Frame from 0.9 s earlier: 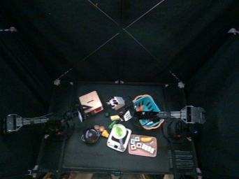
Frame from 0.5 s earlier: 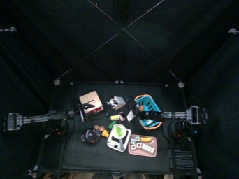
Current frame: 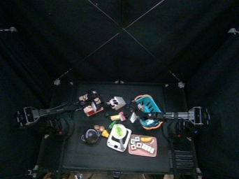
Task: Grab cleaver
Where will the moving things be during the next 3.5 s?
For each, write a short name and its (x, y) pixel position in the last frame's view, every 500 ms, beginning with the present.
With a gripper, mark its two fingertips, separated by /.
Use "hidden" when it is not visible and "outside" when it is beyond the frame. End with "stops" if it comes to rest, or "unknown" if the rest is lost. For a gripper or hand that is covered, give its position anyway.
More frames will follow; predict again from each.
toy cleaver: (114, 102) (114, 102) (114, 102) (114, 102) (113, 101) (111, 101) (107, 100) (105, 100)
robot's left gripper: (103, 96)/(106, 103) (106, 93)/(110, 100) (110, 94)/(113, 101) (112, 94)/(115, 100) (113, 97)/(115, 100) (112, 96)/(114, 100) (108, 97)/(109, 100) (101, 97)/(102, 101)

